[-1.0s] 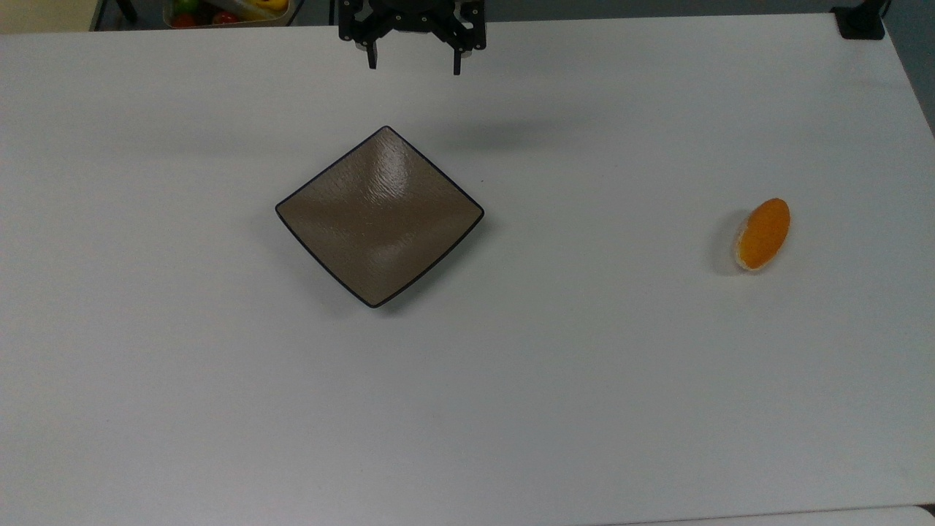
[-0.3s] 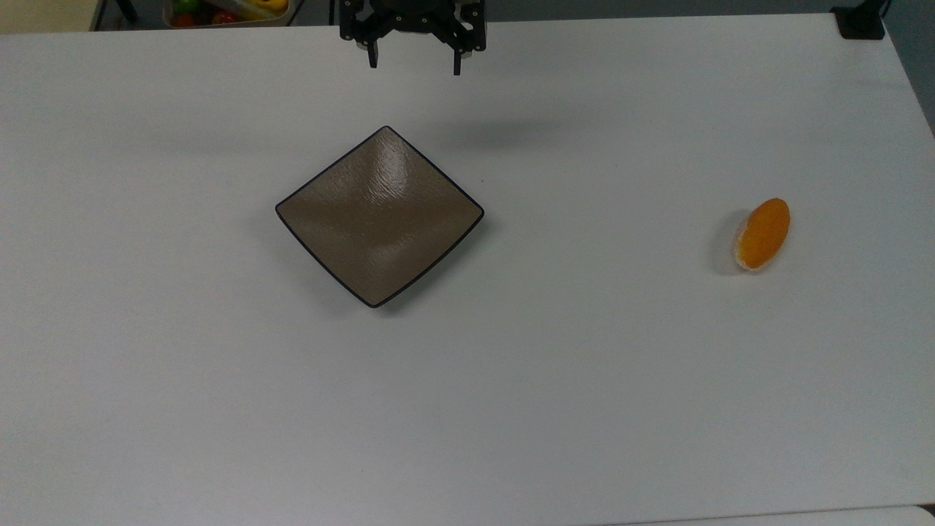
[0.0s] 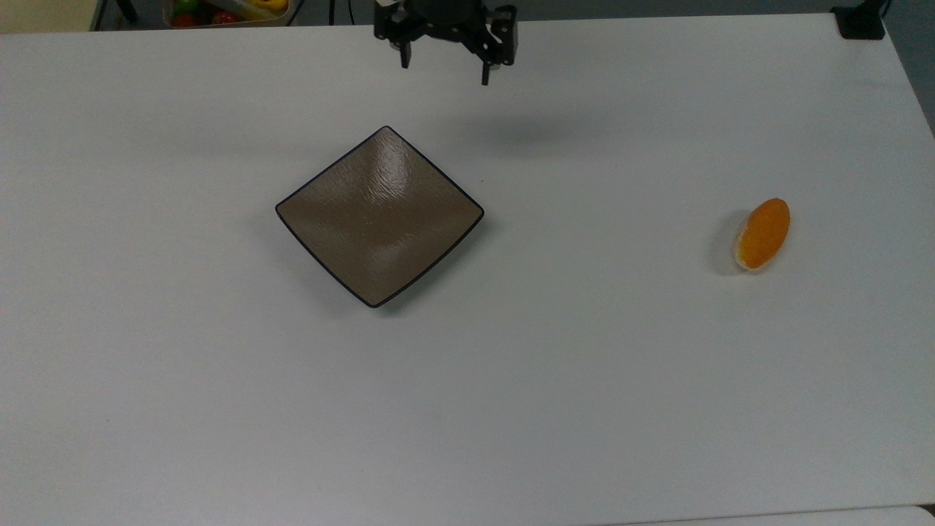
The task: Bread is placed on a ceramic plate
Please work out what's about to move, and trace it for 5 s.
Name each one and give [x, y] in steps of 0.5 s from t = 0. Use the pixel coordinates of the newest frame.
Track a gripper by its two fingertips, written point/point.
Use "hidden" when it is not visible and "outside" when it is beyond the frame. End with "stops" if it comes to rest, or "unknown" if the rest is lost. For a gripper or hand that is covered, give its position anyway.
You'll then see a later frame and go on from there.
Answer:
orange bread roll: [761, 235] [761, 235] [761, 235] [761, 235] [761, 235] [761, 235] [757, 238] [764, 235] [705, 207] [560, 176] [460, 180]
gripper: [412, 69]/[484, 83] [553, 88]/[625, 102] [644, 127]/[716, 139] [697, 172]/[767, 185] [718, 202]/[786, 217] [731, 228]/[798, 241] [740, 242]/[778, 249] [755, 245]/[775, 248] [696, 213]/[717, 217] [548, 170]/[568, 174] [444, 181]/[466, 186]

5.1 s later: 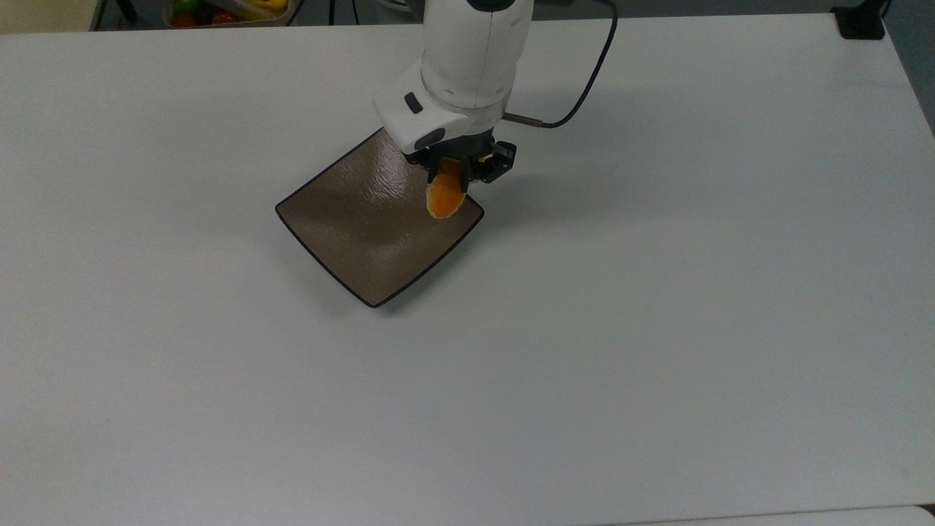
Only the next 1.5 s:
orange bread roll: [449, 183] [340, 199] [346, 205] [349, 206]
gripper: [436, 184]/[464, 191] [419, 192]/[485, 209] [415, 179]/[484, 196] [387, 93]/[463, 105]

